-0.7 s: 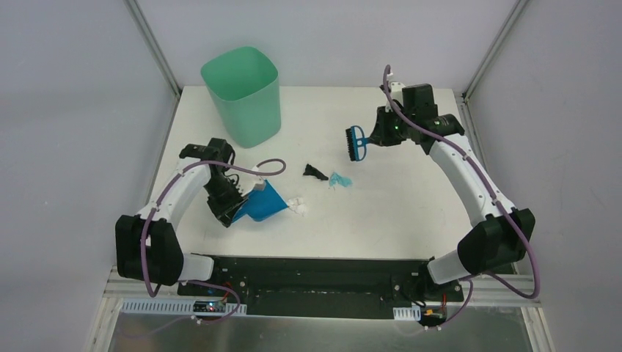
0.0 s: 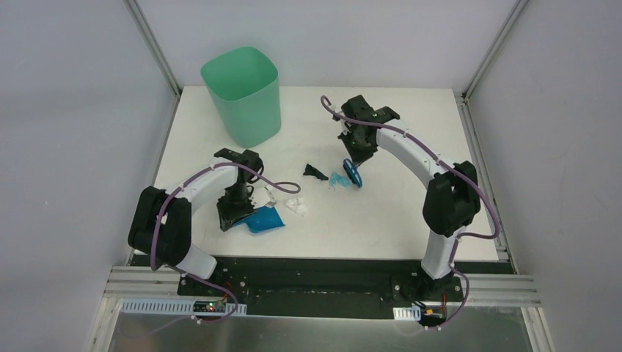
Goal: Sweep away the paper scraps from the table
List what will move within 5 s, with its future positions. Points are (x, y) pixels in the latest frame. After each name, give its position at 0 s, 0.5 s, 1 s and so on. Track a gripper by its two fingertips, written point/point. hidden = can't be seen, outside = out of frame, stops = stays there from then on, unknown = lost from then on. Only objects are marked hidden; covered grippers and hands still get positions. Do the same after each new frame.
blue dustpan: (259, 219) (260, 217) (259, 219) (266, 214) (269, 213) (269, 214) (269, 214) (271, 213) (276, 208) (283, 186) (285, 138)
blue hand brush: (353, 171) (309, 194) (286, 209) (302, 186) (313, 171) (316, 163) (307, 172) (301, 187) (324, 175) (365, 177) (361, 180)
black paper scrap: (315, 172) (298, 189) hidden hidden (303, 177) (304, 175) (294, 183) (290, 194) (287, 193) (293, 172) (289, 121)
light blue paper scrap: (340, 180) (301, 198) (277, 217) (281, 215) (284, 214) (285, 215) (285, 215) (286, 214) (291, 209) (297, 190) (299, 141)
white paper scrap: (296, 205) (288, 209) (266, 218) (271, 213) (274, 212) (275, 213) (275, 213) (276, 212) (280, 207) (284, 190) (285, 143)
robot's left gripper: (223, 226)/(224, 229) (225, 224)/(226, 228) (222, 226)/(224, 229) (231, 221)/(233, 224) (236, 219)/(238, 222) (234, 223)/(235, 226) (234, 224)/(235, 227) (232, 226)/(233, 229) (243, 218)/(244, 222) (249, 204)/(251, 207) (253, 162)/(255, 165)
robot's right gripper: (356, 164)/(357, 164) (315, 187)/(316, 186) (290, 198)/(290, 198) (313, 174)/(313, 173) (344, 128)/(344, 128) (330, 146)/(330, 145) (303, 173)/(303, 173) (296, 191)/(297, 191) (334, 160)/(334, 160) (378, 177)/(378, 177) (379, 177)/(379, 177)

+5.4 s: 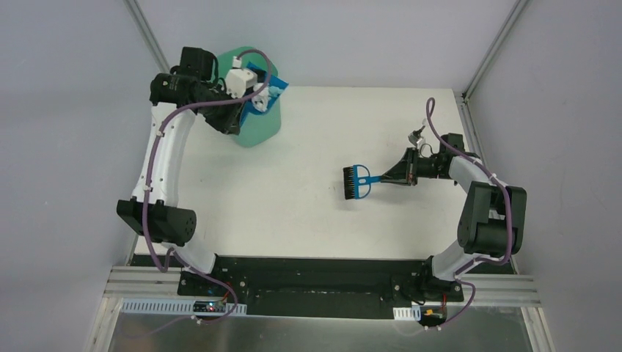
blue dustpan: (260, 92) (227, 65) (214, 54) (216, 37) (224, 27) (219, 28) (223, 55) (260, 150) (281, 202) (286, 212) (287, 214)
blue hand brush: (363, 182) (364, 181) (365, 181) (365, 181) (365, 182) (365, 183) (365, 183) (365, 187) (356, 202) (357, 208) (357, 209)
light blue paper scrap: (275, 91) (240, 60) (226, 59) hidden hidden hidden hidden hidden hidden hidden hidden
white paper scrap: (261, 97) (227, 69) (215, 62) hidden hidden hidden hidden hidden hidden hidden hidden
robot's left gripper: (236, 128)/(239, 130) (210, 103)/(214, 104) (188, 96)/(192, 98) (188, 51)/(190, 56) (179, 29)/(180, 34) (176, 32)/(177, 37) (178, 74)/(181, 78) (228, 179)/(230, 182) (250, 222)/(251, 225) (255, 215)/(264, 233) (250, 199)/(262, 221)
robot's right gripper: (381, 178)/(381, 178) (383, 178)/(383, 178) (383, 178)/(383, 179) (384, 178)/(384, 178) (384, 178)/(384, 179) (384, 179)/(384, 179) (384, 179)/(384, 179) (384, 181)/(384, 181) (369, 196)/(370, 196) (372, 200)/(375, 203) (387, 188)/(404, 192)

